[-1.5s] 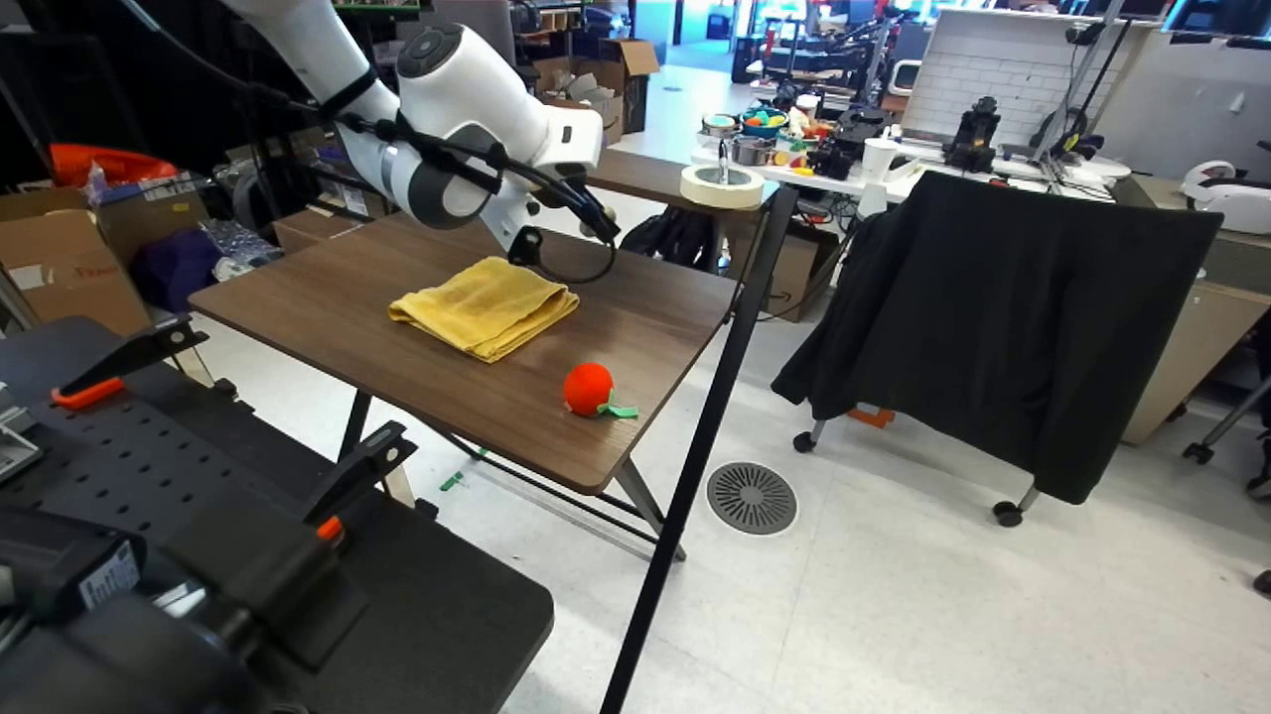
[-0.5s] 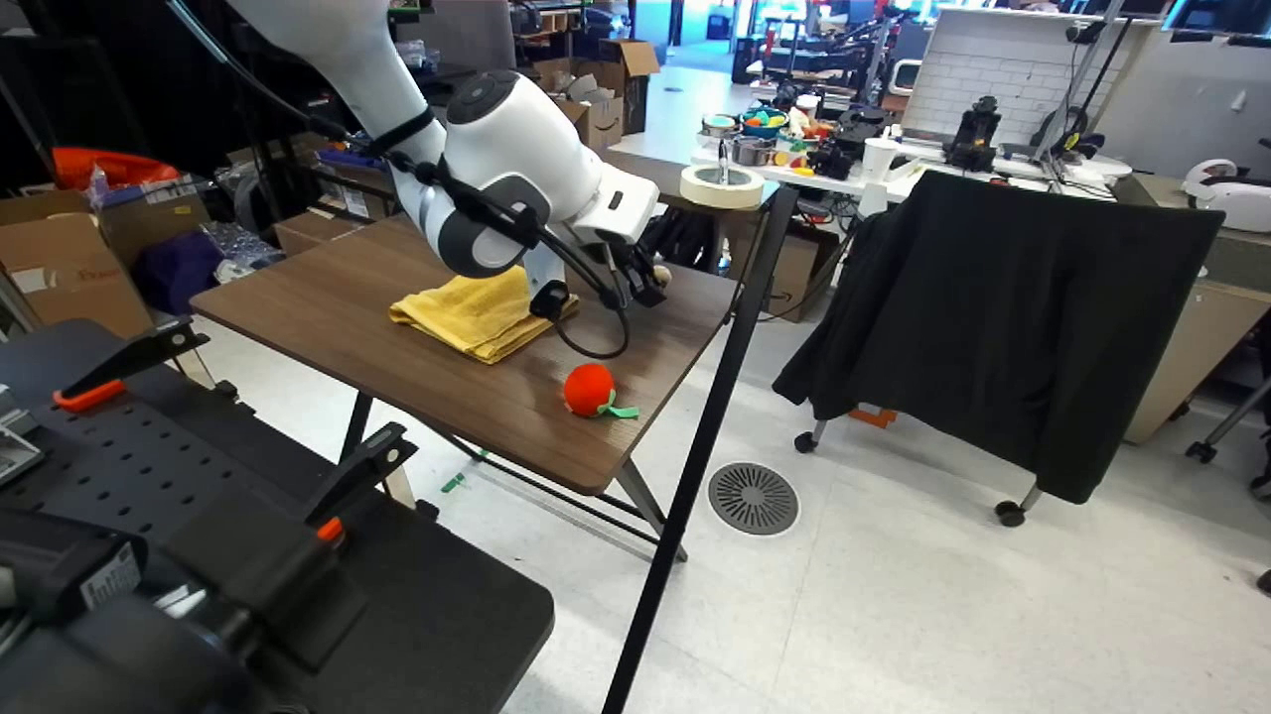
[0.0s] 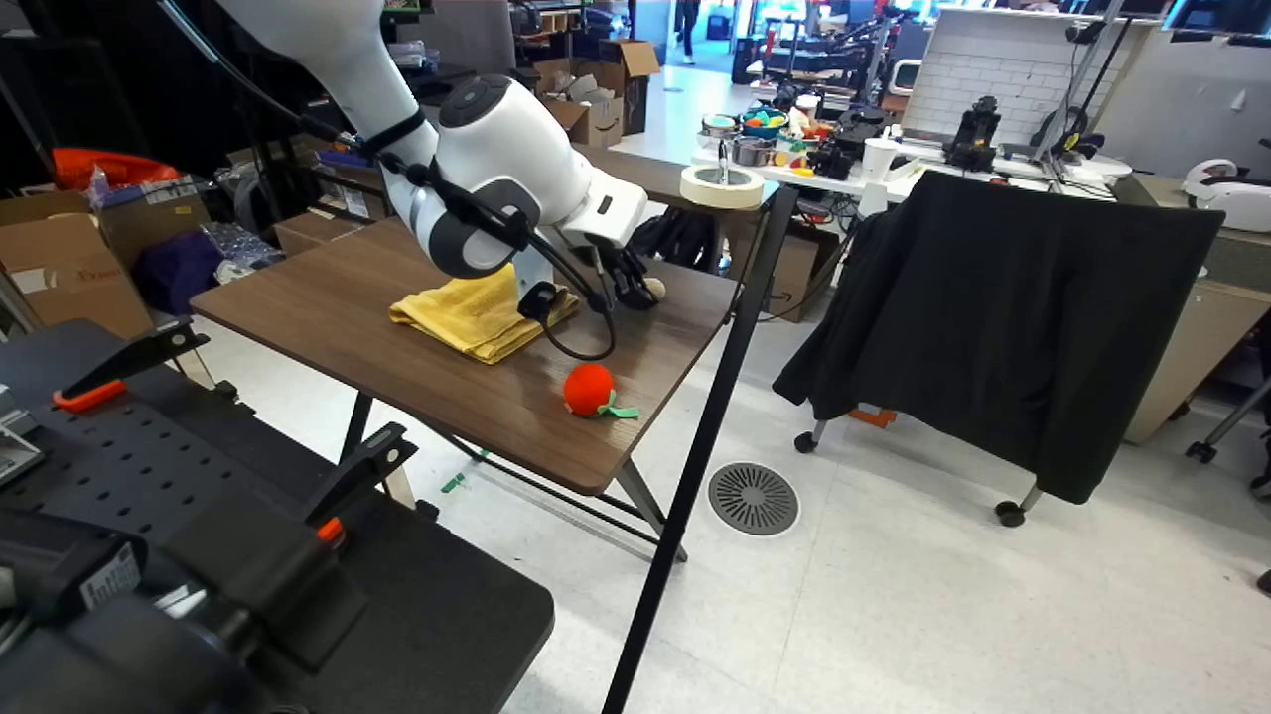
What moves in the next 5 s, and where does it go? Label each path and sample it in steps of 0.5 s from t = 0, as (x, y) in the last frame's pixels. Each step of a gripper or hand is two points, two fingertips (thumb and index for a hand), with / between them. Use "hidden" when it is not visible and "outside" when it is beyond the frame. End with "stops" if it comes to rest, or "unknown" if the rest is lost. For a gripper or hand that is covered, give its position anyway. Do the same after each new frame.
folded yellow cloth: (485, 307) (485, 307) (484, 308) (478, 310) (472, 312) (461, 314) (436, 318) (407, 311) (374, 295) (366, 281) (411, 271)
hand of person in grey jacket on the right: outside outside outside outside outside outside outside (695, 45)/(695, 58) (674, 71)/(670, 85) (720, 116)/(718, 132) (901, 203)/(910, 219)
gripper: (651, 303)/(641, 275) (614, 279)/(596, 234) (548, 270)/(525, 229) (527, 292)/(502, 253) (504, 266)/(474, 229) (489, 302)/(458, 266) (457, 348)/(427, 312) (431, 357)/(394, 328) (387, 328)/(341, 311) (398, 314)/(353, 298) (495, 307)/(459, 289)

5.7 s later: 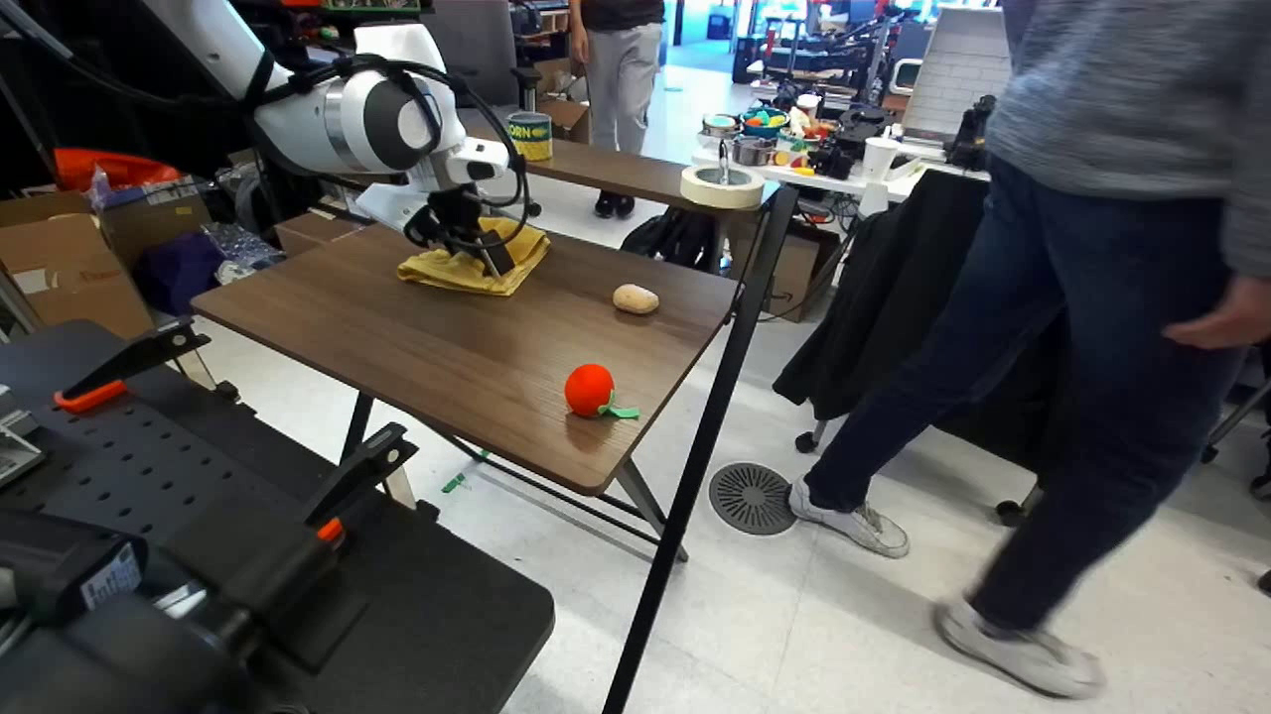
folded yellow cloth: (477, 258) (436, 246) (422, 244) (404, 242) (471, 258) (469, 266) (432, 271) (392, 276) (401, 288) (431, 305) (436, 314)
hand of person in grey jacket on the left: outside outside outside outside outside outside outside (1017, 158)/(1008, 171) (944, 175)/(932, 184) (940, 176)/(927, 184) (932, 178)/(914, 186)
hand of person in grey jacket on the right: (1166, 331)/(1192, 347) (1152, 190)/(1165, 226) (1253, 214)/(1265, 250) outside outside outside outside (1129, 176)/(1138, 197) (1090, 192)/(1101, 206) stops
hand of person in dark T-shirt on the left: (584, 54)/(580, 65) (565, 81)/(557, 93) (574, 125)/(566, 141) outside outside outside outside outside outside outside outside
gripper: (499, 291)/(466, 274) (458, 272)/(424, 258) (445, 275)/(410, 263) (429, 272)/(391, 260) (497, 286)/(462, 274) (517, 302)/(481, 287) (463, 299)/(418, 290) (415, 304)/(363, 297) (443, 326)/(394, 313) (486, 356)/(442, 338) (470, 352)/(424, 335)

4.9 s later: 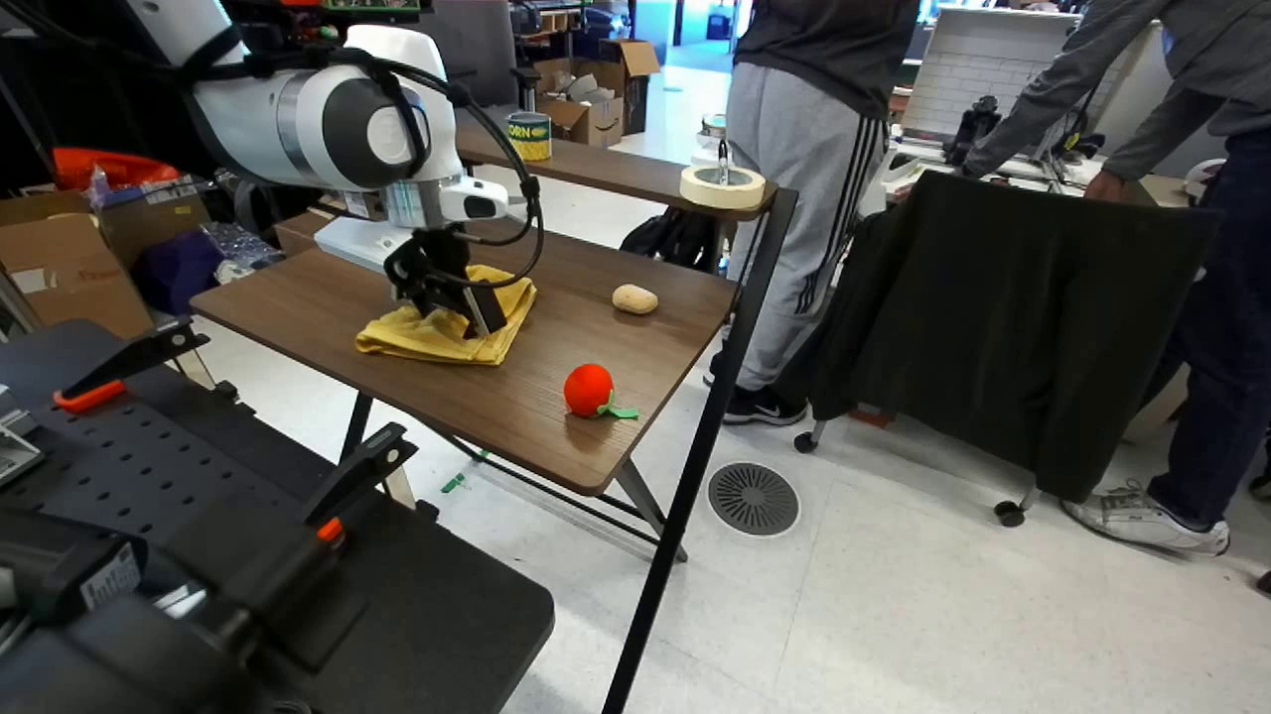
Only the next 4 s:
folded yellow cloth: (453, 317) (383, 305) (284, 296) (316, 294) (338, 290) (360, 285) (384, 282) (415, 288) (447, 294)
hand of person in grey jacket on the left: (937, 177)/(924, 184) (920, 180)/(892, 190) (914, 180)/(886, 190) (947, 182)/(934, 190) (953, 182)/(941, 190) (957, 181)/(946, 190) stops
hand of person in grey jacket on the right: (1088, 190)/(1098, 204) (1086, 190)/(1096, 204) (1086, 190)/(1096, 204) (1043, 146)/(1040, 161) (1062, 161)/(1062, 176) (1086, 181)/(1090, 194) (1106, 198)/(1114, 210) stops
gripper: (480, 355)/(435, 337) (421, 338)/(369, 324) (330, 322)/(268, 315) (351, 319)/(290, 313) (502, 333)/(453, 315) (484, 331)/(439, 310) (409, 312)/(360, 295) (426, 316)/(377, 299) (474, 323)/(427, 304)

